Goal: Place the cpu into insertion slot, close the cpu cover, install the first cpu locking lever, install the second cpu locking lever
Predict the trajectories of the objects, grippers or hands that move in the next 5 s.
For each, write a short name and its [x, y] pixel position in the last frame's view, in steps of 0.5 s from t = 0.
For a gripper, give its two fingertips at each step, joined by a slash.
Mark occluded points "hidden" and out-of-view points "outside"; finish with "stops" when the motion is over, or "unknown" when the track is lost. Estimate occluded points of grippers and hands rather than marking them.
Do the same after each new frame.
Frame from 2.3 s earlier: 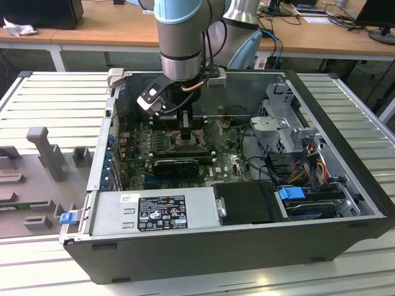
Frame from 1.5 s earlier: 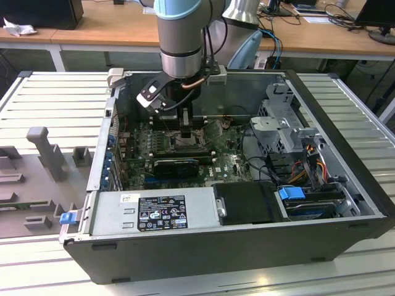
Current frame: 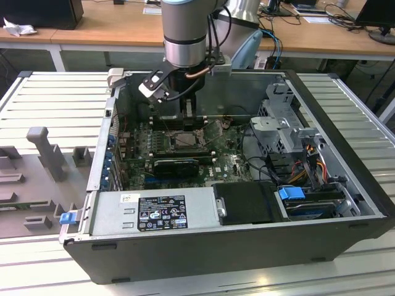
gripper: [189, 130]/[189, 130] [197, 127]/[197, 127] [203, 126]/[203, 126] [204, 125]/[204, 125] [207, 125]/[207, 125] [208, 125]/[208, 125] [208, 125]/[208, 125] [209, 125]/[209, 125] [211, 125]/[211, 125] [219, 125]/[219, 125] [227, 126]/[227, 126]

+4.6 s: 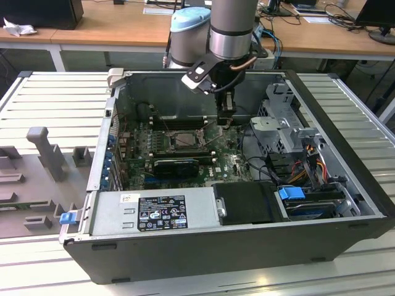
metal cpu locking lever: [209, 126] [209, 126] [209, 126] [209, 125] [204, 125] [199, 125] [196, 127] [193, 128] [190, 130] stops
gripper: [221, 125]/[221, 125] [229, 126]/[229, 126] [230, 129]/[230, 129] [226, 129]/[226, 129] [221, 130]/[221, 129] [209, 130]/[209, 130] [198, 133]/[198, 132] [193, 135]/[192, 135] [190, 135]/[189, 135] stops

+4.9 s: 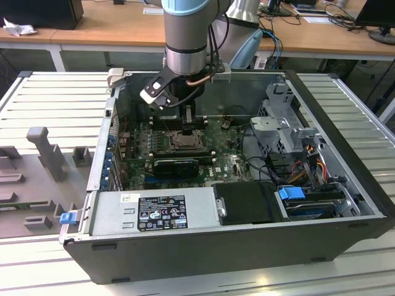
gripper: [187, 135]/[187, 135] [187, 135]/[187, 135] [187, 135]/[187, 135] [187, 134]/[187, 134] [187, 134]/[187, 134] [187, 133]/[187, 133] [187, 130]/[187, 130] [188, 124]/[188, 124] [188, 121]/[188, 120] stops

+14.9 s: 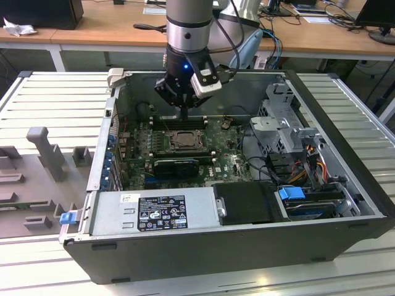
gripper: [184, 119]/[184, 119] [180, 120]/[180, 120] [175, 120]/[175, 120] [172, 120]/[172, 120] [170, 120]/[170, 120] [169, 120]/[169, 120] [166, 120]/[166, 120] [159, 120]/[159, 120] [154, 120]/[154, 120] stops

